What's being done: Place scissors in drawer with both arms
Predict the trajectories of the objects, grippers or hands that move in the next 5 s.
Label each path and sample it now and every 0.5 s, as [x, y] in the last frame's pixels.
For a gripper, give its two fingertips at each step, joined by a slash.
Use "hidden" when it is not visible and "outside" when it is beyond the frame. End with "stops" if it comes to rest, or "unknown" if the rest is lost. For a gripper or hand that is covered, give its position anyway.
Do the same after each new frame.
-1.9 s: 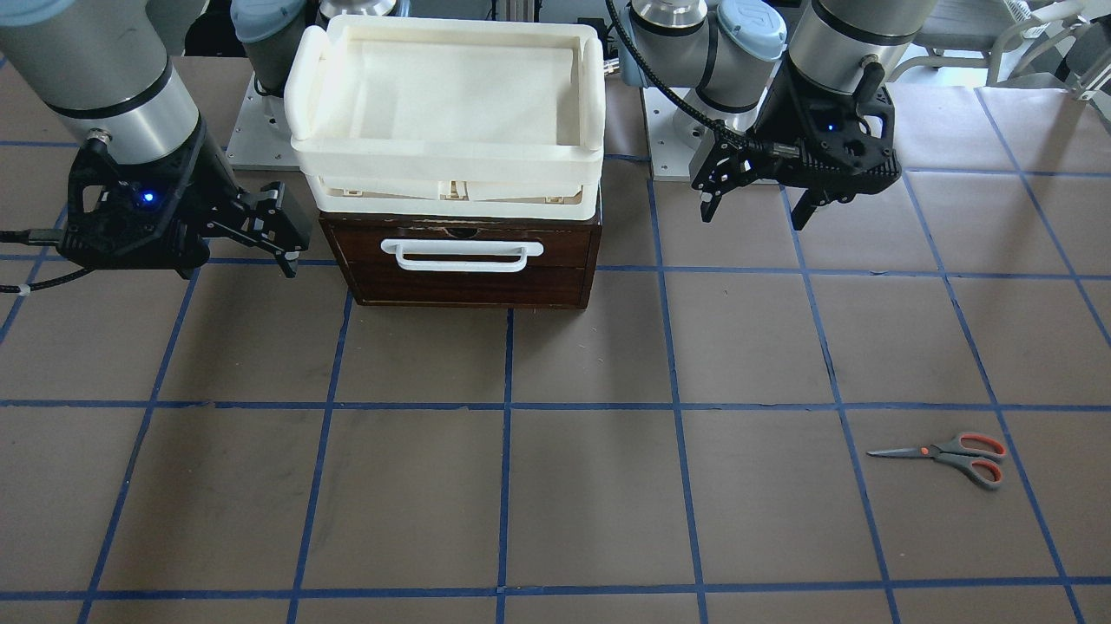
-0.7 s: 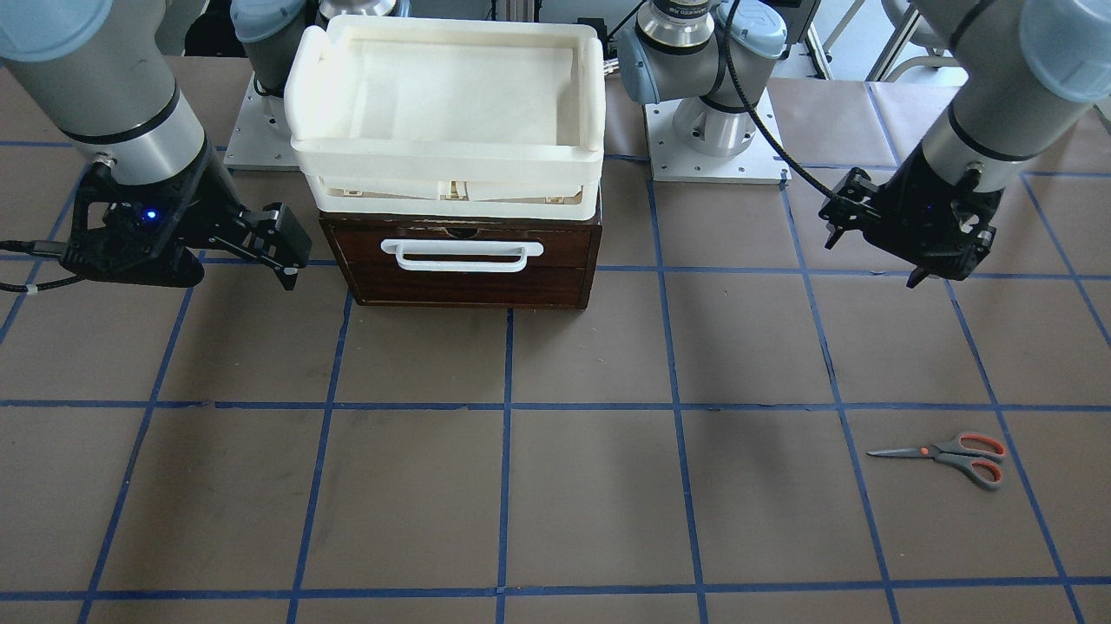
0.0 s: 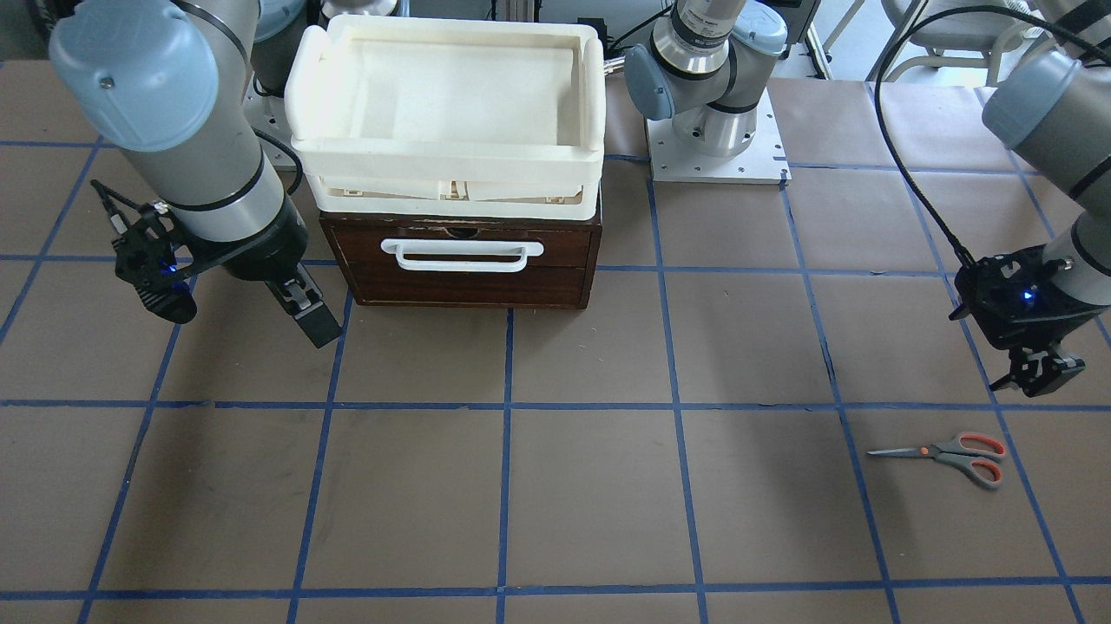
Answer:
grey and orange scissors: [951, 456] [951, 456] [951, 456] [951, 456] [951, 456] [951, 455] [952, 452] [953, 449] [956, 446] [958, 441] [955, 418]
robot's left gripper: [989, 383]/[951, 320] [986, 435]/[970, 373] [981, 462]/[968, 402] [960, 470]/[952, 412] [949, 474]/[942, 417] [947, 473]/[937, 421] [941, 467]/[933, 428] [938, 461]/[933, 437] [941, 460]/[937, 437] [947, 454]/[942, 431] [935, 429]/[932, 404]
robot's right gripper: [328, 331]/[287, 270] [404, 345]/[386, 277] [449, 341]/[443, 273] [464, 338]/[462, 271] [460, 330]/[461, 264] [457, 322]/[460, 256] [456, 320]/[459, 255] [456, 322]/[460, 258] [458, 324]/[461, 260] [460, 325]/[462, 262] [461, 337]/[462, 274]

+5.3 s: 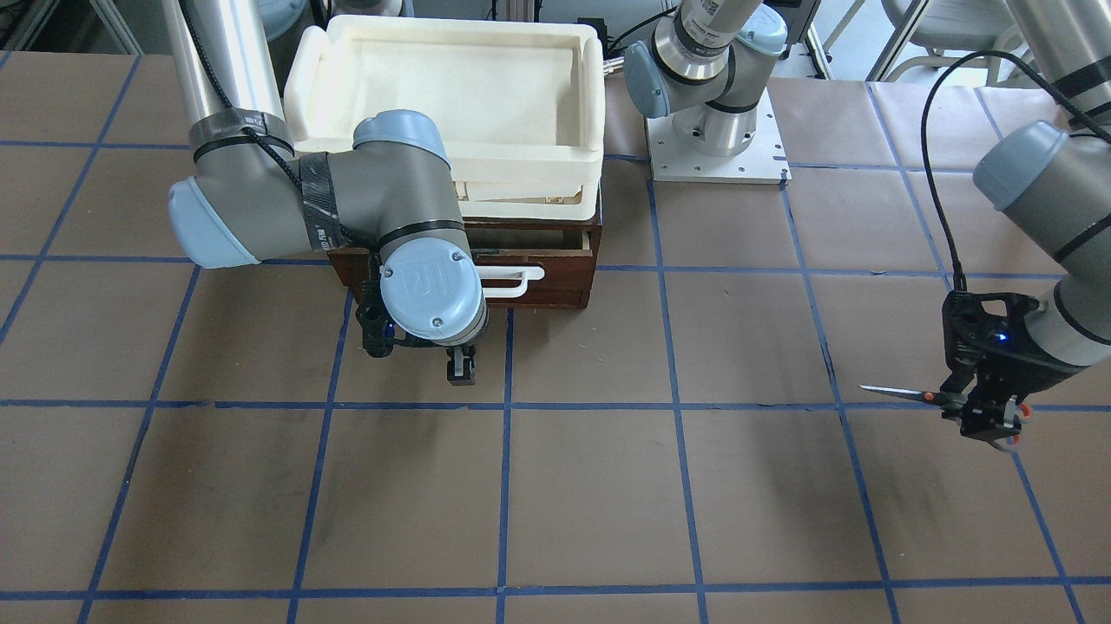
grey and orange scissors: [953, 406] [897, 362] [849, 330] [825, 322] [818, 318] [811, 315] [802, 311] [799, 310] [796, 309] [790, 308] [749, 299]
wooden drawer with white handle: [462, 232] [461, 245] [460, 257] [458, 267] [457, 277] [455, 287] [454, 298] [452, 306] stops
robot's left gripper: [940, 418]/[938, 393] [898, 377]/[898, 351] [819, 342]/[821, 315] [806, 337]/[808, 310] [799, 330]/[801, 303] [791, 329]/[792, 301] [780, 325]/[780, 298] [778, 325]/[778, 297] [778, 325]/[778, 297] [779, 325]/[779, 297] [738, 313]/[737, 285]
robot's right gripper: [463, 350]/[461, 286] [464, 373]/[455, 308] [463, 387]/[448, 322] [466, 406]/[449, 341] [463, 421]/[444, 355] [455, 432]/[435, 365] [456, 449]/[434, 382] [451, 456]/[429, 389] [448, 460]/[425, 392] [443, 454]/[418, 383] [406, 417]/[352, 359]

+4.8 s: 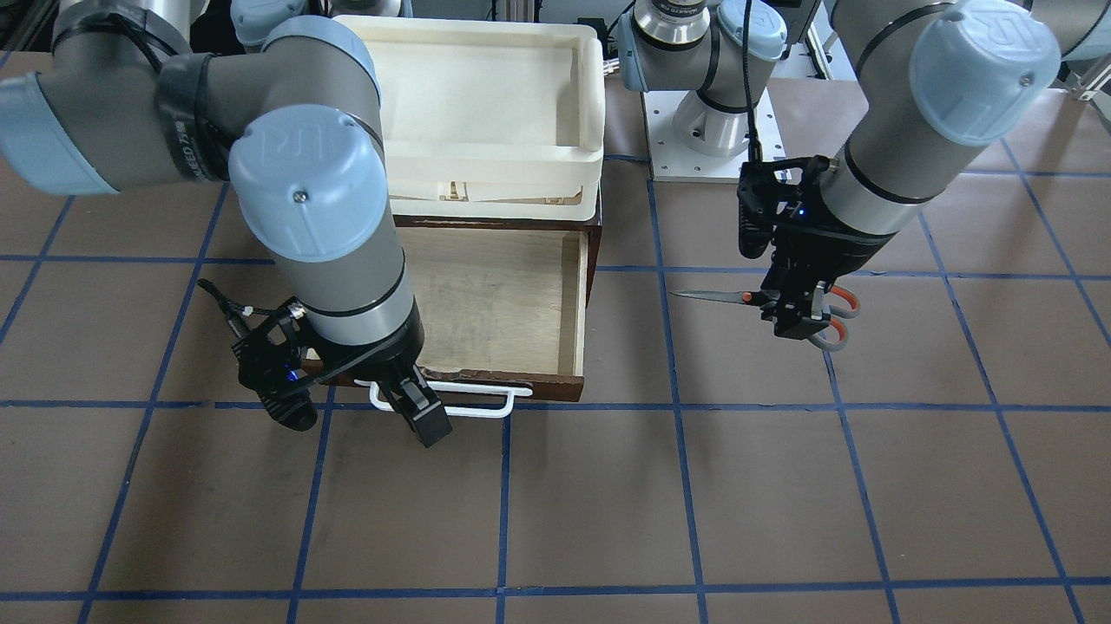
grey and orange scissors: [786, 307] [666, 280] [599, 285] [539, 294] [502, 298] [494, 301] [488, 304] stops
robot's left gripper: [765, 320]/[764, 292] [652, 294]/[650, 267] [578, 294]/[578, 267] [527, 306]/[526, 280] [491, 310]/[490, 285] [477, 312]/[477, 288] [476, 314]/[477, 290] [477, 315]/[478, 289] [473, 326]/[474, 282] [490, 322]/[487, 275] [628, 319]/[589, 267]
robot's right gripper: [426, 429]/[383, 364] [347, 383]/[271, 343] [288, 317]/[196, 298] [287, 265]/[187, 264] [292, 228]/[195, 236] [290, 218]/[193, 227] [272, 209]/[174, 215] stops

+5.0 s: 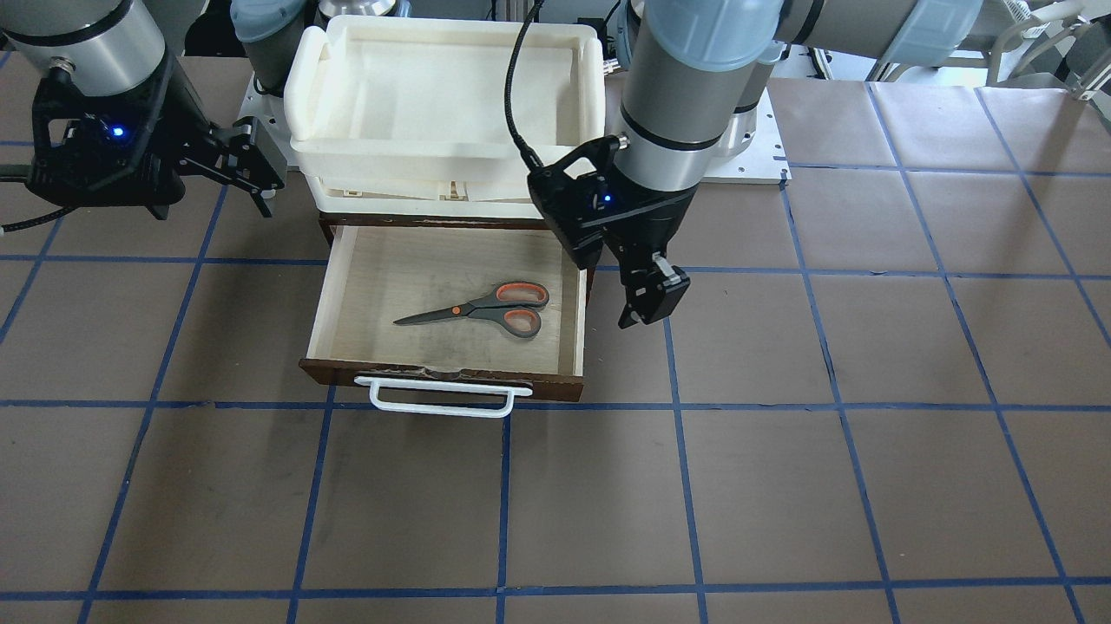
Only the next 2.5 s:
robot's left gripper: [624, 319]/[587, 268] [737, 263]/[654, 226] [769, 206]/[684, 197] [778, 196]/[694, 191] stops

